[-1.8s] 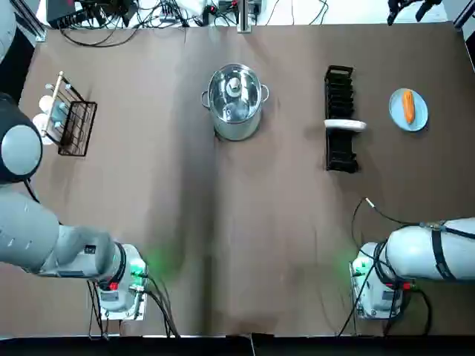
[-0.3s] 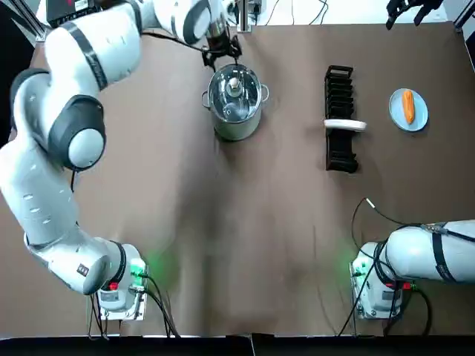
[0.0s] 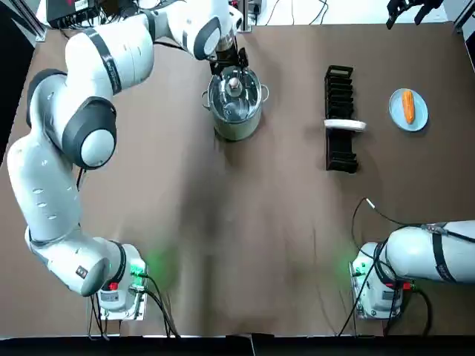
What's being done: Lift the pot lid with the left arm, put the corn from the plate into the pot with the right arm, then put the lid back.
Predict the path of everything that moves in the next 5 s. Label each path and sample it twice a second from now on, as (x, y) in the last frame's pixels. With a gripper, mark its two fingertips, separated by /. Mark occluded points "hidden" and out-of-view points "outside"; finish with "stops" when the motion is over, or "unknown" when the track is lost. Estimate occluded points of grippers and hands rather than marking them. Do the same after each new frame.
glass pot lid: (235, 93) (235, 93) (235, 93) (235, 93) (233, 82) (217, 55) (169, 57) (142, 63) (140, 68) stops
left gripper: (220, 79)/(243, 74) (223, 85)/(245, 82) (225, 87)/(243, 86) (227, 88)/(240, 86) (226, 75)/(238, 74) (210, 49)/(222, 47) (161, 50)/(172, 48) (133, 55)/(144, 53) (131, 60)/(142, 58) stops
right gripper: (389, 30)/(416, 25) (390, 24)/(418, 19) (392, 25)/(420, 20) (393, 28)/(420, 23) (391, 36)/(419, 30) (399, 41)/(427, 37) (410, 58)/(436, 57) (413, 78)/(437, 79) (406, 94)/(428, 96) (403, 101)/(420, 102) (404, 104)/(416, 104)

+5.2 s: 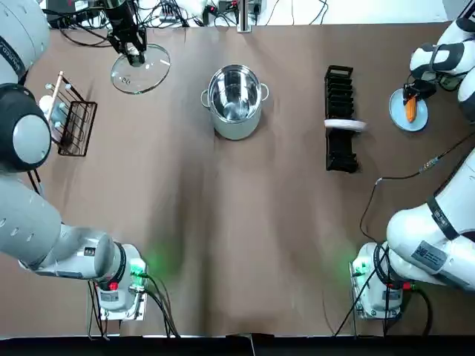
glass pot lid: (140, 69) (142, 64) (147, 67) (147, 67) (149, 68) (151, 68) (159, 67) (167, 65) (172, 65) (177, 65) (187, 65)
orange corn cob: (410, 105) (402, 79) (359, 66) (310, 75) (263, 82) (234, 97) (232, 107) (234, 108) stops
left gripper: (131, 61)/(142, 59) (133, 57)/(144, 54) (137, 59)/(148, 57) (137, 59)/(148, 57) (139, 60)/(150, 58) (141, 61)/(152, 58) (150, 60)/(161, 57) (158, 58)/(169, 56) (163, 58)/(174, 55) (168, 57)/(179, 55) (178, 58)/(189, 56)
right gripper: (405, 103)/(416, 104) (396, 76)/(408, 77) (353, 59)/(367, 61) (304, 67)/(318, 68) (257, 73)/(271, 76) (231, 87)/(242, 91) (228, 98)/(240, 101) (229, 99)/(242, 103) (225, 94)/(246, 99) (226, 83)/(250, 89) (240, 71)/(262, 79)

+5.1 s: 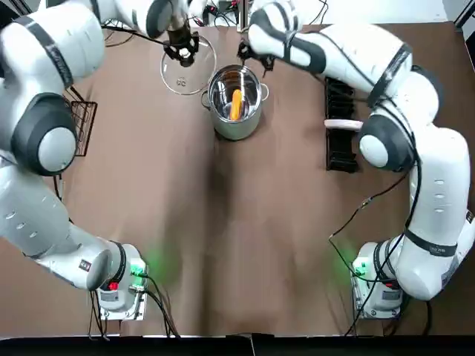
glass pot lid: (189, 65) (218, 73) (232, 88) (233, 90) stops
left gripper: (180, 59)/(191, 56) (211, 69)/(223, 66) (225, 84)/(237, 82) (228, 86)/(240, 84) (230, 88)/(242, 86) (230, 88)/(242, 86) (229, 88)/(243, 85) (224, 86)/(245, 82) (207, 61)/(230, 50) (155, 38)/(181, 39) (128, 31)/(154, 34)
right gripper: (242, 69)/(263, 77) (290, 46)/(314, 51) (338, 32)/(363, 32) (357, 36)/(383, 36) (373, 39)/(401, 38) (374, 28)/(403, 27) (376, 17)/(405, 16) (380, 11)/(409, 13) (378, 15)/(407, 17) (382, 19)/(411, 21) (388, 22)/(418, 22)

